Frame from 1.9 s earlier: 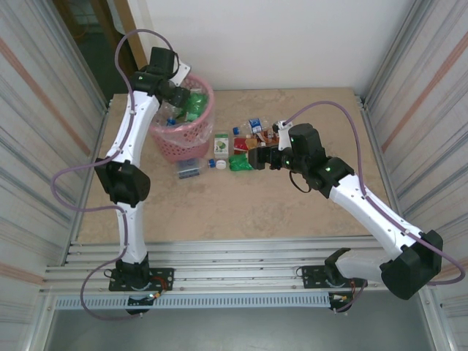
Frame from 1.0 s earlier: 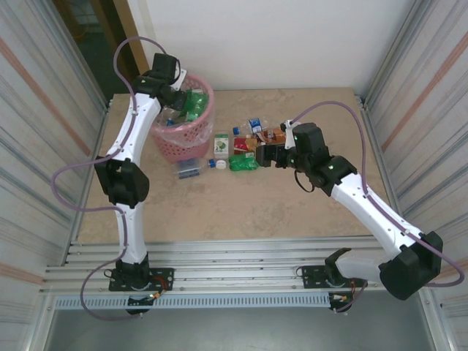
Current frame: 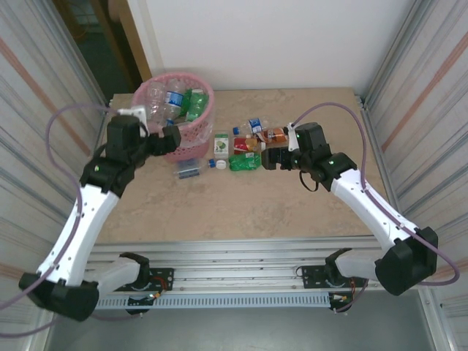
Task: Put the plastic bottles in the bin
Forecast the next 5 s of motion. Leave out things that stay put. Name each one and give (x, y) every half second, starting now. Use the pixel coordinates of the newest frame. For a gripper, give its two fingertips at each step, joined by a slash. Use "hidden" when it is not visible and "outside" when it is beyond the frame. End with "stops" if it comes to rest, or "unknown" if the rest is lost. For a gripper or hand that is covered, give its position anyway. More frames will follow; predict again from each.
clear bottle with blue cap and pale blue label: (193, 167) (193, 167) (193, 167) (193, 167) (189, 172) (185, 177) (180, 182) (175, 184) (170, 186) (155, 167) (149, 117)
robot's left gripper: (146, 135)/(174, 130) (166, 187)/(184, 171) (182, 185)/(195, 167) (193, 177)/(205, 158) (192, 179)/(200, 161) (179, 195)/(189, 177) (168, 194)/(182, 173) (173, 189)/(187, 170) (171, 193)/(179, 183) (156, 175)/(165, 166) (148, 124)/(157, 115)

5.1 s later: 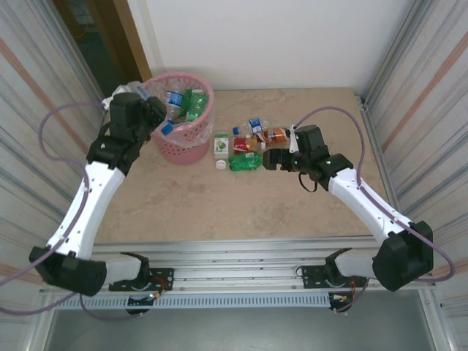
clear bottle with blue cap and pale blue label: (148, 106) (155, 98) (167, 109) (174, 109) stops
robot's left gripper: (148, 114)/(158, 104) (149, 103)/(158, 93) (150, 112)/(162, 99) (151, 111)/(162, 99) (157, 111)/(167, 103) (158, 105)/(171, 95) (137, 119)/(160, 104) (136, 161)/(157, 145) (135, 166)/(155, 150) stops
robot's right gripper: (267, 157)/(291, 157) (267, 157)/(291, 157) (267, 156)/(291, 156) (266, 156)/(289, 157) (265, 156)/(289, 157) (266, 156)/(290, 156) (263, 158)/(286, 156) (250, 162)/(270, 157) (245, 159)/(263, 152) (245, 159)/(263, 152) (245, 173)/(262, 166)

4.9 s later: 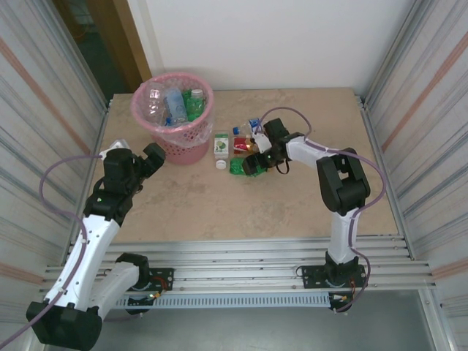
green plastic bottle: (248, 167) (243, 173) (238, 179) (234, 177) (230, 172) (226, 167) (222, 163) (209, 158) (169, 119) (149, 97) (149, 100)
robot's left gripper: (139, 166)/(158, 149) (142, 165)/(161, 149) (145, 164)/(163, 147) (148, 165)/(166, 148) (185, 173)/(204, 162) (213, 174)/(229, 164) (221, 164)/(229, 158) (211, 160)/(217, 157) (166, 119)/(172, 115) (140, 92)/(148, 87) (145, 99)/(153, 93)
robot's right gripper: (246, 169)/(263, 162) (240, 188)/(255, 180) (242, 191)/(252, 185) (244, 197)/(253, 191) (239, 190)/(248, 184) (233, 183)/(242, 179) (229, 183)/(236, 179) (227, 180)/(236, 175) (239, 166)/(259, 157) (246, 161)/(269, 152) (245, 162)/(268, 155)

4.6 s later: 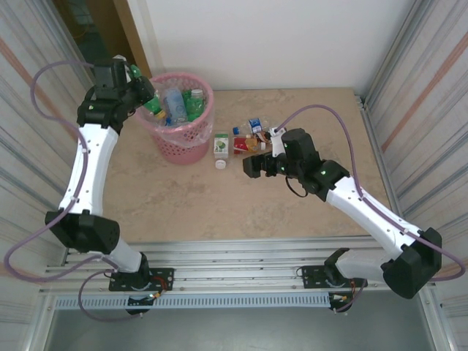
green plastic bottle: (146, 94) (150, 101) (154, 109) (154, 110) (156, 110) stops
robot's left gripper: (139, 91)/(147, 86) (145, 101)/(155, 95) (141, 105)/(153, 97) (142, 104)/(149, 99) (143, 103)/(150, 99) (141, 106)/(152, 99) (183, 124)/(207, 121) (212, 158)/(233, 158) (213, 164)/(230, 165) (217, 158)/(232, 159) (215, 161)/(228, 163)
robot's right gripper: (246, 160)/(270, 153) (245, 162)/(268, 155) (243, 162)/(266, 156) (246, 160)/(269, 155) (257, 155)/(281, 155) (264, 153)/(288, 155) (278, 149)/(302, 154) (288, 152)/(312, 159) (291, 154)/(316, 161) stops

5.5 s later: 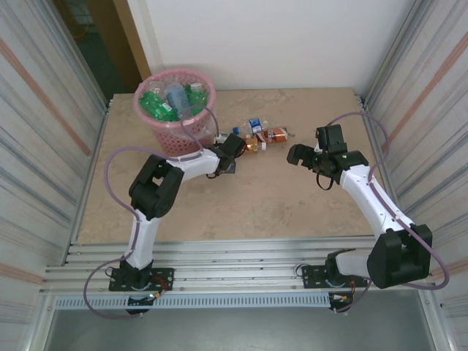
square bottle with white cap and green-white label: (222, 150) (222, 164) (230, 163) (237, 160) (242, 158) (248, 155) (250, 149) (250, 148) (243, 141) (217, 108) (197, 76)
robot's left gripper: (216, 163)/(225, 164) (215, 180)/(224, 182) (224, 183)/(234, 184) (233, 181)/(242, 182) (234, 179)/(246, 182) (216, 154)/(237, 160) (232, 147)/(245, 156) (239, 145)/(245, 151) (242, 144)/(245, 147) (208, 108)/(215, 106) (188, 79)/(194, 72)
robot's right gripper: (293, 156)/(318, 164) (286, 156)/(309, 166) (259, 160)/(275, 169) (241, 158)/(254, 164) (239, 159)/(244, 161) (249, 153)/(254, 153) (251, 148)/(253, 146) (251, 149)/(252, 146) (250, 148)/(253, 142) (267, 134)/(283, 131) (271, 140)/(290, 139)

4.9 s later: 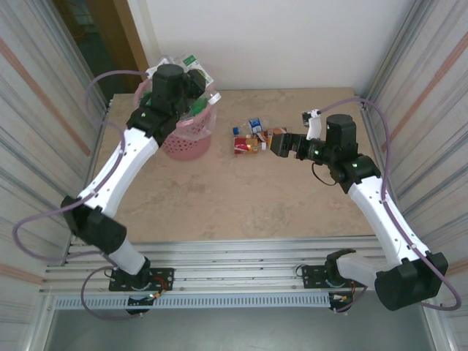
square bottle with white cap and green-white label: (198, 76) (191, 75) (187, 78) (187, 79) (188, 80) (188, 82) (189, 83) (187, 82) (191, 84) stops
robot's left gripper: (191, 82)/(197, 76) (186, 79)/(191, 71) (177, 82)/(181, 74) (177, 83)/(183, 73) (174, 85)/(183, 71) (174, 71)/(183, 60) (174, 71)/(184, 62) (174, 73)/(184, 65) (177, 67)/(192, 59) (187, 69)/(204, 65) (183, 72)/(199, 69)
robot's right gripper: (271, 140)/(290, 140) (271, 142)/(290, 142) (269, 144)/(289, 145) (264, 147)/(285, 146) (261, 149)/(281, 148) (260, 149)/(280, 148) (258, 150)/(279, 149) (255, 153)/(275, 151) stops

